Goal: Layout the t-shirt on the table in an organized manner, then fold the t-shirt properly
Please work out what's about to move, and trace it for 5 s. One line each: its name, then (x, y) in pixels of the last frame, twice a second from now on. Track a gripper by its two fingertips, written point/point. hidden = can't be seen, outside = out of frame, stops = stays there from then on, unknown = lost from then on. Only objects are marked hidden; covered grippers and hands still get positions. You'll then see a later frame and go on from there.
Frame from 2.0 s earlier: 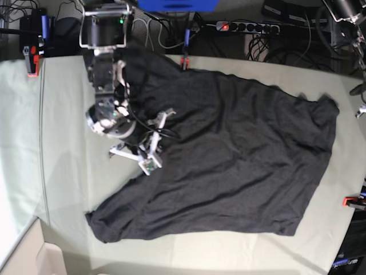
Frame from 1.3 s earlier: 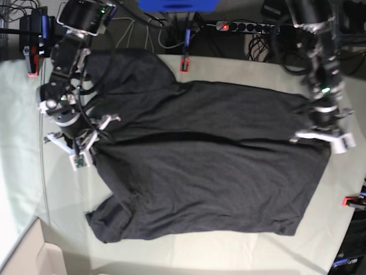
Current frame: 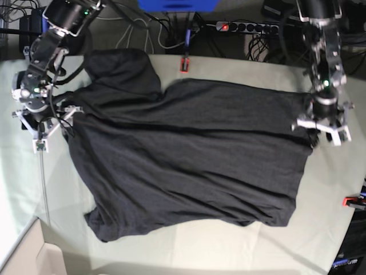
dark grey t-shirt: (183, 149) (183, 149) (184, 148) (188, 146) (190, 144) (191, 142) (191, 139) (190, 136) (190, 136) (189, 136) (189, 139)
robot's left gripper: (327, 140)/(315, 145) (330, 101)/(311, 110) (321, 109)/(319, 109) (347, 102)/(346, 103) (347, 106)/(346, 106) (347, 111)/(346, 112) (347, 110)/(345, 110) (347, 106)/(346, 107) (349, 111)/(348, 111) (345, 100)/(344, 101) (346, 113)/(345, 113)
robot's right gripper: (66, 128)/(46, 129) (62, 119)/(42, 120) (81, 87)/(60, 91) (87, 73)/(67, 79) (95, 70)/(74, 75) (90, 62)/(90, 62) (63, 45)/(62, 45) (65, 40)/(64, 40) (26, 55)/(25, 55) (51, 49)/(50, 49) (53, 76)/(53, 76)

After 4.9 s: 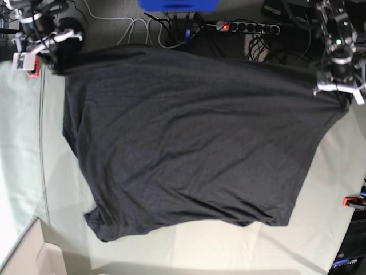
dark grey t-shirt: (189, 136) (188, 151) (185, 160) (185, 161) stops
robot's left gripper: (345, 105)/(344, 106) (336, 125)/(335, 125) (337, 128)/(335, 129) (335, 135)/(334, 135) (331, 151)/(330, 151) (325, 159)/(324, 160) (321, 161)/(309, 168) (331, 142)/(314, 150) (327, 124)/(310, 132) (326, 122)/(309, 130) (321, 138)/(311, 143)
robot's right gripper: (58, 68)/(58, 68) (50, 103)/(49, 102) (44, 131)/(43, 131) (43, 134)/(42, 134) (42, 139)/(42, 139) (64, 144)/(63, 144) (75, 152)/(65, 152) (62, 130)/(47, 127) (63, 108)/(48, 104) (59, 105)/(44, 102) (57, 104)/(42, 100)

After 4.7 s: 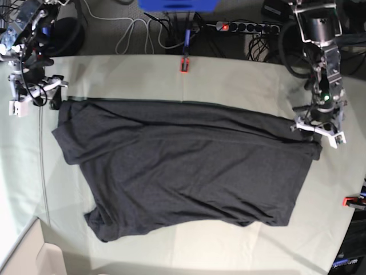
dark grey t-shirt: (185, 163) (185, 163) (185, 163) (185, 163) (185, 163) (189, 154) (192, 143) (193, 145) (192, 144) (192, 140) (192, 136)
robot's left gripper: (324, 130)/(307, 138) (316, 138)/(315, 138) (319, 136)/(318, 137) (320, 136)/(319, 137) (323, 137)/(322, 137) (331, 136)/(330, 136) (349, 109)/(348, 109) (352, 116)/(351, 117) (353, 115)/(352, 115) (347, 96)/(346, 97) (342, 89)/(342, 89)
robot's right gripper: (57, 105)/(43, 102) (58, 102)/(43, 99) (69, 100)/(54, 98) (74, 107)/(60, 105) (67, 105)/(65, 105) (61, 95)/(60, 95) (58, 73)/(57, 73) (43, 113)/(41, 113) (48, 84)/(46, 85) (62, 57)/(61, 58) (65, 54)/(63, 54)

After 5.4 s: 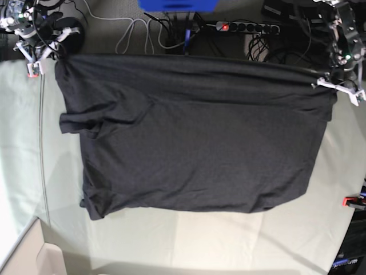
robot's left gripper: (336, 87)/(334, 88) (355, 98)/(343, 105) (342, 169)/(323, 183) (314, 180)/(292, 187) (306, 177)/(301, 178) (305, 177)/(304, 178) (319, 169)/(299, 176) (324, 168)/(303, 174) (326, 166)/(306, 172) (312, 169)/(299, 173) (304, 168)/(304, 168)
robot's right gripper: (61, 55)/(60, 55) (42, 56)/(32, 57) (34, 59)/(24, 58) (34, 60)/(24, 60) (33, 60)/(24, 60) (33, 60)/(24, 60) (34, 60)/(25, 60) (34, 60)/(25, 60) (34, 64)/(24, 64) stops

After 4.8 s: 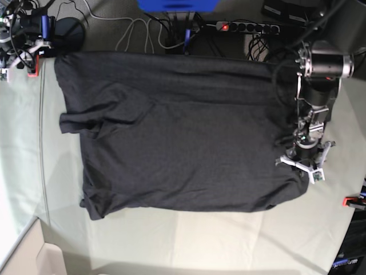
robot's left gripper: (309, 167)/(300, 170) (303, 171)/(303, 171) (315, 170)/(296, 178) (314, 163)/(295, 172) (307, 166)/(300, 169) (304, 167)/(303, 167) (304, 179)/(303, 180) (304, 171)/(303, 171) (305, 171)/(304, 172) (307, 172)/(306, 172) (315, 170)/(314, 171)
robot's right gripper: (34, 64)/(24, 64) (34, 65)/(24, 64) (33, 65)/(24, 65) (33, 70)/(24, 69) (33, 72)/(23, 71) (14, 86)/(5, 84) (52, 162)/(42, 161) (98, 181)/(79, 181) (106, 182)/(92, 181) (85, 177)/(84, 177) (75, 159)/(74, 159)

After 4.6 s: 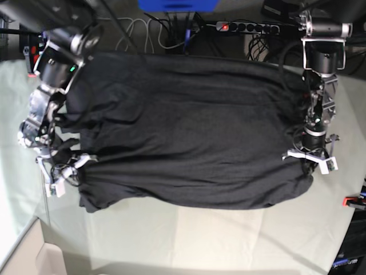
dark grey t-shirt: (192, 130) (192, 125) (191, 121) (191, 120) (191, 120) (191, 120) (191, 121) (191, 121) stops
robot's left gripper: (307, 172)/(306, 172) (317, 171)/(316, 171) (317, 153)/(316, 153) (316, 143)/(315, 144) (340, 147)/(325, 156) (311, 175)/(295, 181) (298, 175)/(292, 176) (296, 203)/(294, 203) (300, 186)/(298, 186) (300, 185)/(298, 185) (300, 190)/(298, 190)
robot's right gripper: (82, 177)/(82, 177) (74, 159)/(74, 159) (77, 140)/(76, 140) (77, 141)/(77, 141) (78, 141)/(77, 141) (78, 141)/(77, 141) (78, 141)/(77, 141) (78, 139)/(76, 139) (78, 143)/(58, 146) (94, 159)/(75, 160) (82, 159)/(81, 159)

